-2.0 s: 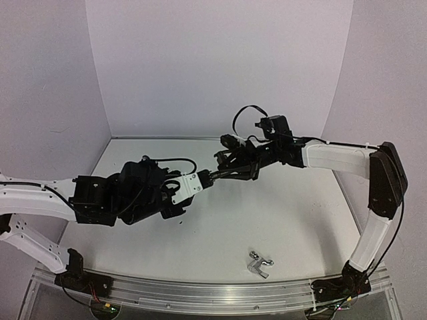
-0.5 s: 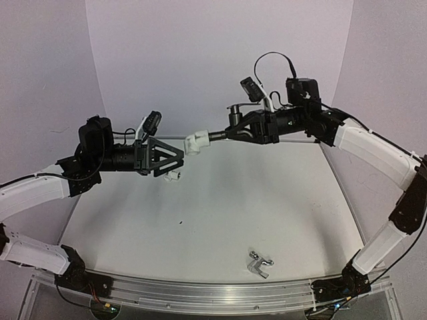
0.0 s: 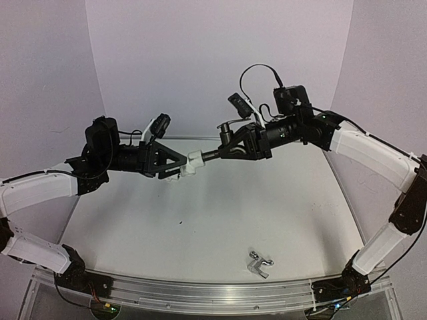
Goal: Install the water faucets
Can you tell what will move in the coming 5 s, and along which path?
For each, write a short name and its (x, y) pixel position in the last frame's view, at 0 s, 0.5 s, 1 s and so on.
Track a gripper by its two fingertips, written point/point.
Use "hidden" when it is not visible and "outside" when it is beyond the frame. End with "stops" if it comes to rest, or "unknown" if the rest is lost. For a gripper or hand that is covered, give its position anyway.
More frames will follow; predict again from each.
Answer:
dark metal faucet: (225, 143) (224, 143) (222, 145) (221, 155) (220, 165) (222, 152) (224, 131) (228, 142) (237, 137) (234, 140) (230, 142)
white plastic elbow fitting: (192, 163) (191, 163) (189, 165) (189, 173) (189, 181) (189, 165) (191, 143) (197, 155) (209, 150) (204, 153) (199, 157)
robot's left gripper: (189, 166)/(186, 160) (189, 167)/(186, 164) (188, 169)/(187, 169) (182, 180)/(185, 189) (181, 179)/(186, 194) (162, 156)/(182, 193) (156, 151)/(175, 160) (183, 165)/(183, 149) (198, 163)/(191, 142) (202, 160)/(196, 143) (201, 156)/(197, 149)
robot's right gripper: (221, 153)/(220, 151) (220, 153)/(219, 151) (218, 154)/(217, 154) (216, 174)/(215, 176) (215, 175)/(214, 179) (223, 146)/(222, 148) (218, 139)/(219, 137) (224, 149)/(225, 145) (234, 145)/(235, 142) (230, 150)/(230, 147) (225, 151)/(225, 150)

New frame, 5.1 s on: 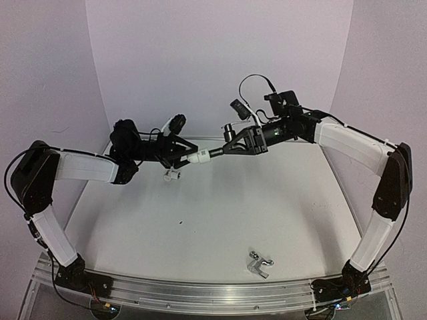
dark metal faucet: (230, 143) (226, 146) (222, 154) (220, 159) (221, 155) (224, 143) (223, 142) (222, 141) (218, 142) stops
white plastic elbow fitting: (199, 157) (197, 161) (193, 166) (189, 171) (190, 167) (194, 155) (191, 154) (189, 154) (184, 154) (186, 158) (187, 156)
robot's left gripper: (200, 156)/(197, 149) (199, 163)/(199, 160) (198, 167)/(201, 170) (193, 170)/(198, 181) (185, 165)/(200, 194) (181, 159)/(189, 158) (197, 166)/(195, 157) (197, 165)/(196, 160) (189, 163)/(191, 166) (183, 163)/(194, 181) (175, 154)/(183, 155)
robot's right gripper: (224, 151)/(224, 150) (222, 152)/(222, 153) (219, 158)/(219, 161) (216, 163)/(216, 168) (216, 159)/(216, 163) (222, 143)/(222, 144) (221, 142)/(220, 143) (218, 148)/(217, 149) (214, 150)/(213, 153) (212, 153)/(212, 157) (218, 142)/(217, 144)

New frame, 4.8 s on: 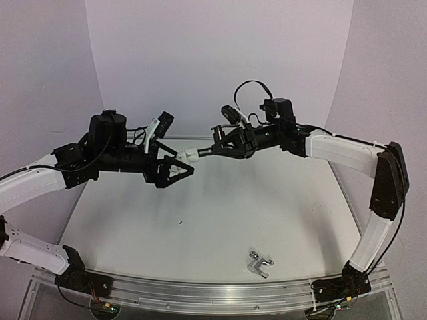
dark metal faucet: (219, 145) (220, 139) (220, 137) (219, 147) (218, 154) (218, 145) (218, 137) (215, 142) (213, 144) (211, 145) (212, 142)
white plastic elbow fitting: (187, 157) (187, 153) (187, 151) (186, 160) (186, 166) (189, 157) (191, 149) (187, 153) (182, 156) (178, 160) (180, 159)
robot's left gripper: (179, 156)/(192, 171) (184, 158)/(185, 156) (185, 161)/(187, 164) (179, 169)/(183, 178) (171, 158)/(182, 176) (167, 155)/(178, 156) (189, 161)/(188, 140) (194, 158)/(188, 134) (190, 153)/(186, 138) (177, 149)/(176, 143) (176, 151)/(176, 151)
robot's right gripper: (215, 149)/(214, 152) (219, 139)/(218, 140) (216, 142)/(215, 145) (214, 157)/(213, 161) (215, 161)/(215, 164) (216, 141)/(216, 141) (216, 145)/(217, 141) (214, 150)/(214, 145) (211, 153)/(212, 149) (210, 152)/(211, 151) (209, 151)/(210, 152)

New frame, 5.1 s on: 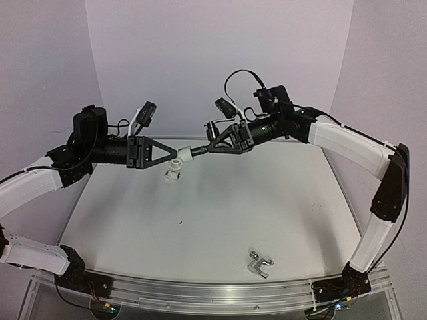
dark metal faucet: (213, 141) (213, 140) (213, 144) (213, 138) (213, 131) (215, 132) (213, 137) (212, 141) (213, 145) (215, 150) (216, 151)
white plastic elbow fitting: (181, 158) (183, 153) (182, 160) (181, 151) (180, 142) (180, 144) (178, 148) (177, 153) (179, 156) (182, 160) (182, 162)
robot's left gripper: (176, 154)/(176, 154) (180, 163)/(184, 166) (179, 153)/(184, 152) (180, 155)/(183, 151) (181, 159)/(183, 155) (179, 154)/(182, 148) (179, 148)/(180, 141) (178, 148)/(176, 143) (178, 152)/(177, 147) (176, 138)/(171, 135) (169, 148)/(177, 139)
robot's right gripper: (209, 150)/(210, 151) (209, 149)/(210, 150) (209, 153)/(210, 155) (209, 151)/(210, 152) (208, 138)/(209, 140) (211, 139)/(211, 141) (209, 147)/(208, 149) (209, 148)/(208, 150) (209, 155)/(208, 157) (209, 165)/(209, 166) (212, 160)/(212, 161)

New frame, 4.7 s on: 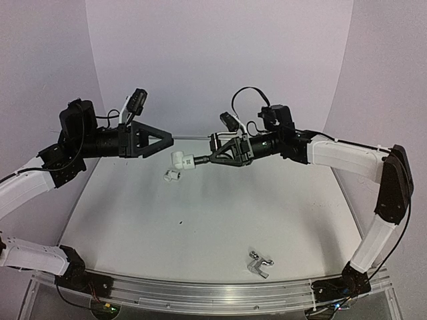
dark metal faucet: (216, 151) (216, 151) (215, 150) (214, 145) (215, 142) (217, 139) (217, 137) (216, 138) (216, 139) (214, 141) (214, 143)
white plastic elbow fitting: (183, 161) (182, 162) (181, 161) (181, 159) (182, 154) (184, 150) (185, 147) (182, 152) (181, 155) stops
robot's left gripper: (172, 141)/(170, 137) (171, 155)/(182, 144) (181, 149)/(182, 141) (180, 148)/(179, 143) (181, 157)/(180, 153) (181, 159)/(184, 153) (175, 161)/(181, 155) (184, 159)/(185, 153) (185, 156)/(185, 151) (183, 157)/(183, 155) (179, 158)/(182, 162)
robot's right gripper: (211, 160)/(212, 161) (212, 159)/(212, 160) (211, 159)/(211, 160) (210, 153)/(210, 154) (209, 148)/(209, 149) (211, 146)/(211, 148) (214, 143)/(214, 144) (212, 148)/(212, 149) (212, 148)/(212, 150) (211, 148)/(211, 149) (209, 152)/(209, 154)

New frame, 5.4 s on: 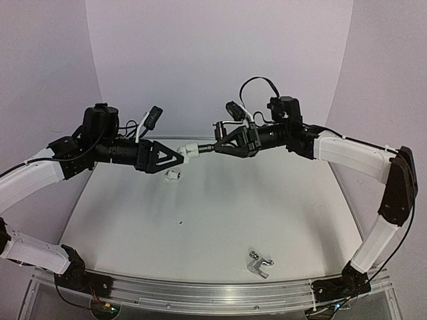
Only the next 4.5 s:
dark metal faucet: (220, 141) (221, 154) (219, 171) (216, 176) (216, 176) (219, 180) (221, 185) (223, 189) stops
white plastic elbow fitting: (187, 152) (191, 166) (191, 183) (190, 188) (191, 188) (196, 192) (201, 196) (206, 200) stops
robot's left gripper: (172, 156)/(183, 160) (171, 159)/(186, 171) (184, 168)/(198, 190) (192, 183)/(199, 197) (194, 187)/(199, 196) (200, 187)/(206, 192) (208, 192)/(215, 197) (205, 192)/(219, 202) (169, 151)/(187, 148) (122, 151)/(141, 143)
robot's right gripper: (216, 148)/(216, 150) (217, 161)/(218, 163) (215, 177)/(216, 179) (212, 183)/(212, 185) (220, 167)/(224, 175) (264, 134)/(271, 147) (271, 131)/(278, 143) (271, 132)/(277, 143) (272, 131)/(284, 137) (292, 140)/(307, 143)

